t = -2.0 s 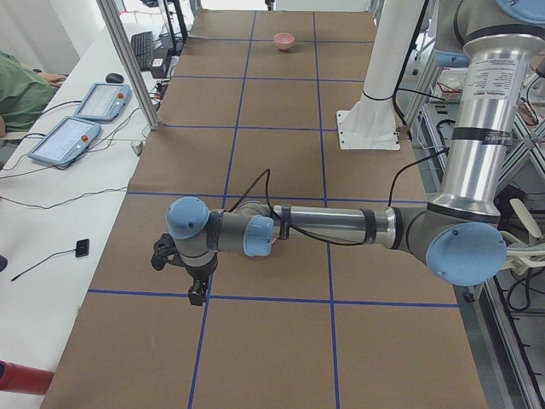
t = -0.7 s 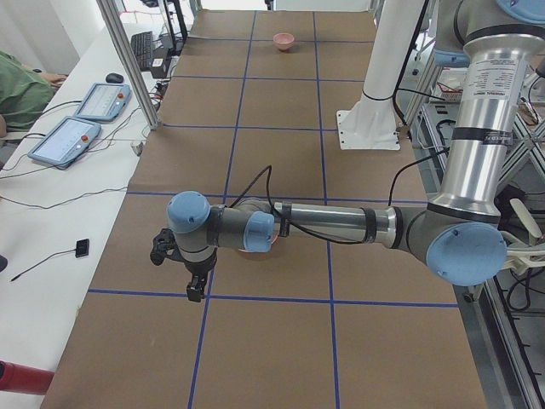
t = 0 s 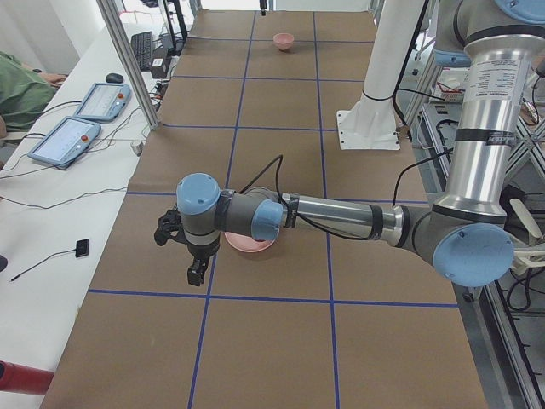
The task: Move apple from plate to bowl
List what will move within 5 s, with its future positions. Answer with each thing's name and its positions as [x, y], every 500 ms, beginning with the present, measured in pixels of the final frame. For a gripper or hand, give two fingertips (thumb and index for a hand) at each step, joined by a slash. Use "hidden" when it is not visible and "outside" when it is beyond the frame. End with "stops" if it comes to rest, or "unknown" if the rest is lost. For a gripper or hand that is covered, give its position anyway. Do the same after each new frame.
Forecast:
small pink bowl: [284, 41] [284, 41] [284, 41] [284, 41] [284, 41] [284, 42] [277, 39] [265, 35] [255, 33] [250, 38] [249, 41]
robot's left gripper: [200, 282]/[212, 253] [199, 276]/[212, 248] [198, 275]/[211, 247] [198, 275]/[211, 247] [198, 275]/[211, 247] [197, 274]/[211, 246] [199, 269]/[212, 242] [220, 246]/[224, 221] [246, 237]/[246, 214] [255, 237]/[255, 216] [258, 238]/[257, 216]
robot's right gripper: [265, 17]/[267, 11] [276, 22]/[276, 18] [284, 31]/[283, 26] [287, 37]/[286, 31] [288, 39]/[288, 34] [288, 40]/[288, 39] [280, 37]/[280, 37] [270, 31]/[270, 31] [260, 33]/[260, 33] [256, 38]/[256, 38] [255, 41]/[255, 41]

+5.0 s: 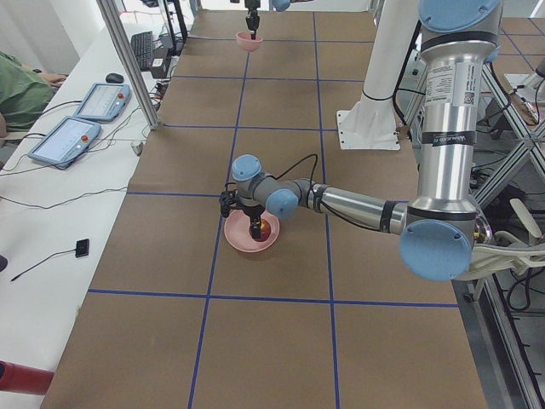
red-yellow apple: [260, 229] [260, 227] [260, 226] [259, 220] [254, 190] [249, 160] [247, 152] [247, 147] [246, 133] [246, 116] [246, 107]
small pink bowl: [249, 41] [250, 47] [251, 54] [252, 60] hidden hidden hidden [248, 121] stops
hand (person's left) on the right: [60, 80]/[67, 76] [60, 80]/[67, 76] [60, 80]/[67, 76] [60, 80]/[67, 76] [60, 80]/[67, 76] [60, 80]/[67, 76] [60, 80]/[67, 76] [60, 80]/[67, 76] [58, 78]/[65, 75] [55, 75]/[62, 73] [53, 72]/[59, 72]
robot's left gripper: [258, 238]/[257, 216] [256, 240]/[256, 219] [258, 239]/[258, 219] [257, 230]/[257, 213] [250, 196]/[249, 181] [247, 168]/[246, 154] [246, 160]/[245, 146] [246, 156]/[244, 142] [247, 149]/[244, 135] [250, 127]/[247, 114] [246, 115]/[243, 103]
robot's right gripper: [255, 41]/[255, 41] [255, 47]/[255, 47] [257, 53]/[257, 53] [259, 66]/[259, 66] [259, 84]/[260, 84] [253, 102]/[253, 102] [253, 112]/[253, 111] [253, 115]/[253, 115] [251, 115]/[253, 110] [239, 96]/[244, 90] [234, 78]/[239, 71]

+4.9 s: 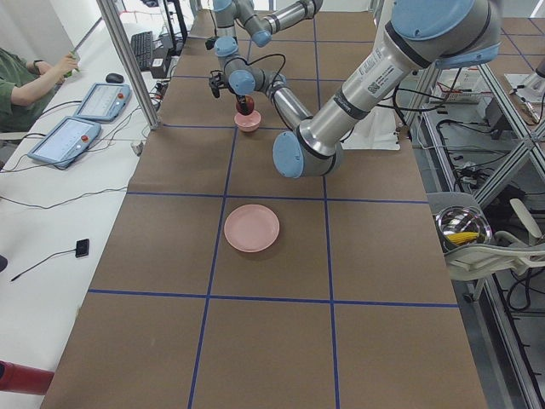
red-yellow apple: [245, 105] [247, 112] [248, 117] [248, 118] hidden hidden hidden [248, 118] stops
green-handled stick: [83, 42] [92, 46] [97, 50] stops
hand (person's right) on the left: [72, 54]/[78, 58] [81, 51]/[87, 56] [89, 53]/[93, 58] [92, 56]/[97, 60] [98, 61]/[105, 65] [109, 70]/[117, 73] [113, 73]/[122, 77] stops
hand (person's left) on the right: [53, 72]/[60, 72] [52, 71]/[58, 70] [112, 41]/[119, 37] [133, 35]/[141, 31] [134, 37]/[142, 34] [134, 37]/[143, 33] [133, 37]/[142, 34] [133, 38]/[142, 35] [134, 41]/[144, 38] [135, 43]/[146, 40] [136, 45]/[147, 42]
robot's left gripper: [246, 115]/[243, 102] [248, 123]/[245, 110] [251, 126]/[248, 114] [251, 123]/[248, 109] [239, 118]/[236, 102] [230, 144]/[230, 126] [212, 199]/[218, 177] [204, 269]/[213, 242] [216, 305]/[225, 274] [225, 312]/[229, 280] [224, 301]/[225, 270]
robot's right gripper: [234, 83]/[239, 77] [234, 69]/[238, 61] [233, 64]/[237, 57] [234, 59]/[237, 52] [235, 55]/[237, 47] [236, 54]/[238, 44] [238, 39]/[239, 30] [250, 21]/[251, 13] [262, 13]/[264, 6] stops

